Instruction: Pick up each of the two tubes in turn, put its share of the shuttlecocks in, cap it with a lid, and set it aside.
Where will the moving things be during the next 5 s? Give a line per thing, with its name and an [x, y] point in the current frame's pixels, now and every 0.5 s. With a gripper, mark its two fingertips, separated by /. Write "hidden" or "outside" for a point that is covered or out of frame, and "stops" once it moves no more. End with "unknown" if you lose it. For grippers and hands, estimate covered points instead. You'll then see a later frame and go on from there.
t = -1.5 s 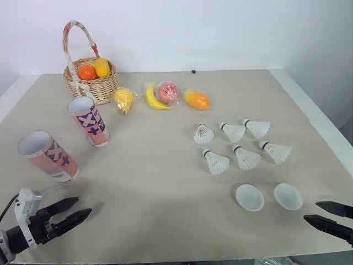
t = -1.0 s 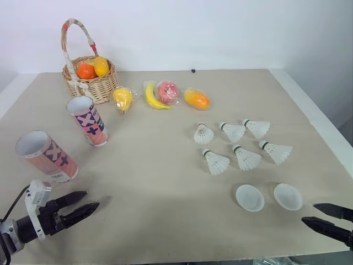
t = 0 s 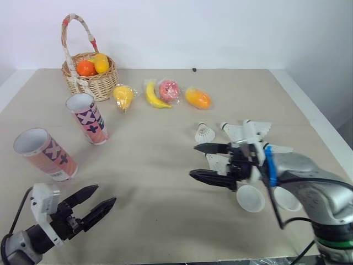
pink patterned tube: [46, 155] [42, 155] [37, 156] [32, 149] [32, 147] [35, 146] [45, 150] [71, 158] [103, 158] [113, 159] [123, 161]
white shuttlecock: [205, 134] [201, 133] [198, 133] [197, 132] [197, 132] [197, 132] [197, 133] [199, 133] [201, 134] [204, 134] [205, 134]
white shuttlecock: hidden hidden [239, 156] [239, 156] [239, 156] [239, 156] [240, 156] [242, 156] [244, 157] [247, 158] [248, 158]
white round lid: [250, 198] [247, 197] [243, 195] [243, 195] [243, 195] [243, 195] [244, 195] [245, 196] hidden [250, 198] hidden
left gripper: [99, 185]/[116, 198] [68, 182]/[90, 187] [37, 178]/[64, 177] [31, 165]/[60, 163] [33, 153]/[64, 151] [36, 148]/[65, 147] [47, 150]/[70, 155] [75, 158]/[90, 170] [108, 162]/[112, 177] [116, 163]/[119, 178] [125, 166]/[127, 181]
right gripper: [194, 147]/[189, 173] [175, 147]/[169, 173] [156, 146]/[148, 172] [155, 145]/[145, 171] [157, 145]/[146, 171] [157, 145]/[146, 171] [161, 150]/[152, 178] [179, 160]/[170, 187] [205, 169]/[189, 187] [216, 165]/[197, 179] [212, 164]/[194, 174]

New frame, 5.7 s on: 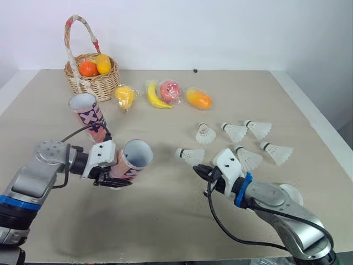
pink patterned tube: [130, 163] [132, 162] [131, 164] [131, 166] [135, 167] [135, 168] [135, 168] [136, 168] [136, 168] [138, 168] [139, 167]
white shuttlecock: [191, 156] [173, 137] [158, 145] [146, 154] [142, 161] [142, 162] [142, 162] [143, 162] [143, 162] [145, 161] [146, 161]
white shuttlecock: [205, 134] [205, 134] hidden hidden hidden [205, 135] [206, 135] [206, 135] hidden [189, 113] [163, 137]
left gripper: [131, 168]/[133, 183] [132, 168]/[133, 183] [132, 171]/[133, 186] [133, 173]/[134, 189] [134, 173]/[134, 188] [134, 173]/[135, 189] [135, 173]/[136, 189] [136, 173]/[136, 189] stops
right gripper: [197, 165]/[193, 167] [188, 146]/[185, 150] [171, 152]/[170, 155] [156, 151]/[158, 161] [158, 128]/[163, 160] [196, 123]/[185, 142] [199, 131]/[185, 146] [205, 130]/[190, 137] [200, 122]/[194, 126] [188, 117]/[185, 120] [168, 145]/[166, 149]

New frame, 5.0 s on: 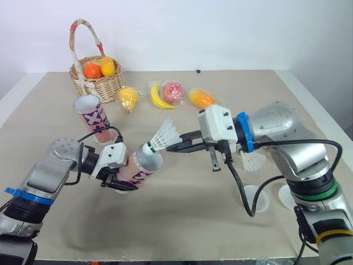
white shuttlecock: [163, 137] [150, 155] [150, 157] [150, 160] [151, 160] [151, 160] [152, 160] [152, 160] [153, 160] hidden hidden
white shuttlecock: [252, 158] [252, 158] [253, 159] [255, 160] [256, 160] [256, 160] [239, 160] [201, 154] [164, 150] [155, 158] [155, 158]
right gripper: [168, 145]/[166, 149] [153, 155]/[154, 168] [198, 160]/[194, 172] [244, 166]/[234, 175] [254, 166]/[242, 174] [249, 161]/[237, 168] [235, 162]/[228, 166] [201, 160]/[198, 163] [164, 155]/[164, 162] [147, 157]/[153, 175] [147, 158]/[151, 170]

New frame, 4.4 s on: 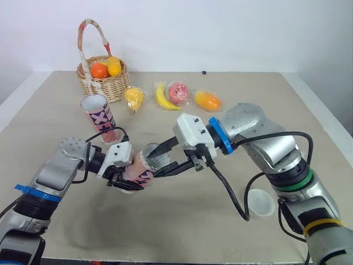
pink patterned tube: [146, 167] [146, 167] [146, 167] [146, 167] [147, 167] [153, 165] [168, 156] [174, 164] [174, 169] [174, 168] [174, 166]
white shuttlecock: [156, 158] [155, 158] [155, 159] [155, 159] [157, 159] [161, 157] [172, 146] [176, 156] [175, 161] [174, 161] [174, 158]
white round lid: [260, 202] [260, 202] [259, 202] [259, 202] [261, 202] [264, 204] [266, 206] [263, 203] [263, 203] [262, 201] [253, 191]
left gripper: [144, 173]/[145, 189] [144, 173]/[145, 189] [144, 173]/[145, 188] [145, 173]/[145, 188] [147, 172]/[147, 187] [152, 170]/[153, 186] [175, 164]/[176, 179] [184, 171]/[185, 185] [184, 175]/[185, 190] [184, 174]/[186, 189] [185, 172]/[186, 187]
right gripper: [147, 157]/[153, 176] [147, 158]/[151, 171] [147, 158]/[150, 167] [147, 159]/[149, 162] [149, 149]/[151, 153] [165, 135]/[167, 139] [218, 131]/[218, 135] [256, 162]/[256, 166] [268, 176]/[268, 190] [259, 181]/[260, 194] [247, 176]/[247, 184]

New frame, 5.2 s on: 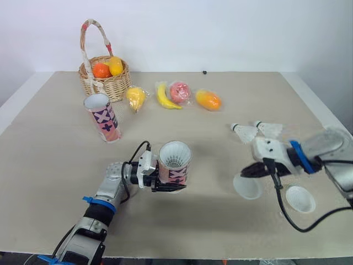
white round lid: [248, 186] [205, 132] [188, 144] [178, 151] [177, 146] [175, 138] [177, 147] [179, 153] [178, 150] [177, 148] [176, 148]
right gripper: [241, 172]/[240, 176] [197, 117]/[197, 121] [177, 130]/[178, 134] [165, 139]/[167, 143] [164, 133]/[166, 137] [161, 126]/[163, 131] [163, 136]/[165, 140] [164, 143]/[167, 147] [160, 125]/[168, 139] [170, 127]/[174, 135] [171, 135]/[173, 139]

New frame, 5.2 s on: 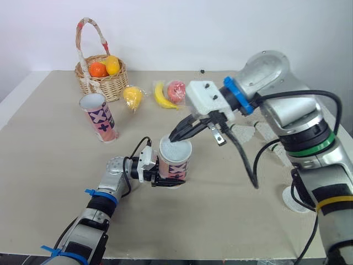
left gripper: [185, 166]/[186, 182] [184, 166]/[185, 182] [184, 166]/[185, 182] [181, 165]/[183, 180] [181, 165]/[183, 180] [182, 166]/[183, 181] [182, 167]/[183, 182] [183, 167]/[184, 182] [167, 166]/[167, 186] [151, 164]/[150, 189] [138, 163]/[137, 192]
right gripper: [169, 138]/[171, 142] [172, 144]/[174, 147] [174, 149]/[176, 153] [168, 147]/[170, 151] [163, 144]/[165, 147] [164, 148]/[167, 152] [164, 150]/[166, 153] [197, 125]/[199, 129] [190, 138]/[189, 150] [182, 151]/[180, 171] [175, 162]/[172, 187]

